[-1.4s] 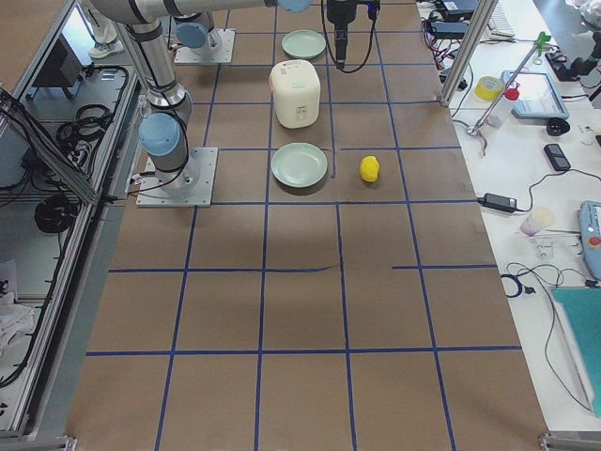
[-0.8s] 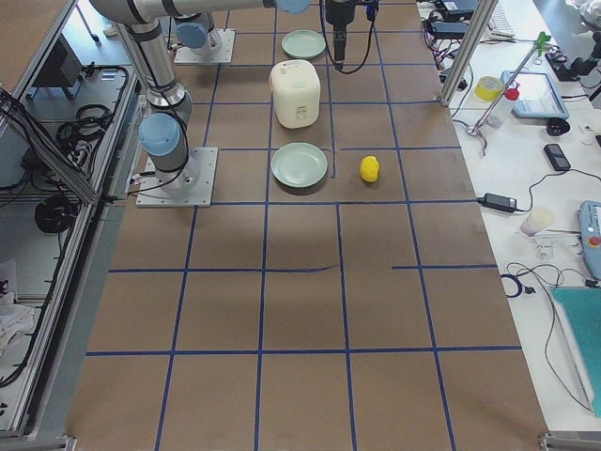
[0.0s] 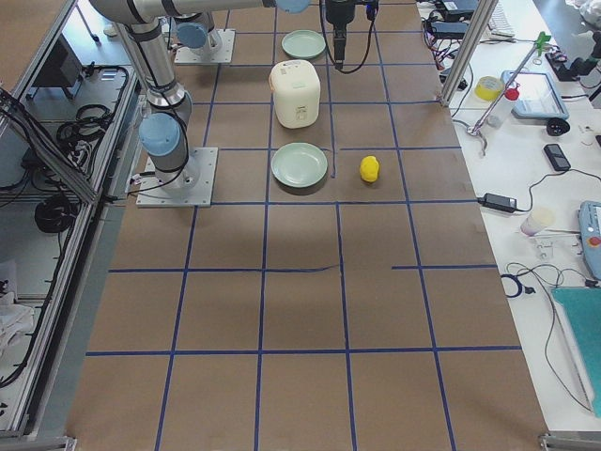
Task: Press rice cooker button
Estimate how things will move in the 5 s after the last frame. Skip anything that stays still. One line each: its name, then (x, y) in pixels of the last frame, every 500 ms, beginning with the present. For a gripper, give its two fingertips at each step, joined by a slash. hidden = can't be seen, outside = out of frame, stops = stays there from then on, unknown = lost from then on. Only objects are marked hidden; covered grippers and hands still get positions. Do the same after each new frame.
cream rice cooker lid: (295, 75) (295, 75) (295, 75) (295, 75) (295, 75) (295, 75) (295, 75) (295, 74) (293, 57) (291, 42) (291, 42)
black robot gripper: (338, 70)/(340, 70) (338, 71)/(340, 71) (338, 73)/(340, 73) (323, 74)/(325, 74) (305, 75)/(307, 75) (304, 77)/(306, 77) (303, 78)/(305, 78) (303, 80)/(305, 80) (319, 76)/(321, 76) (334, 73)/(336, 73) (336, 73)/(338, 73)

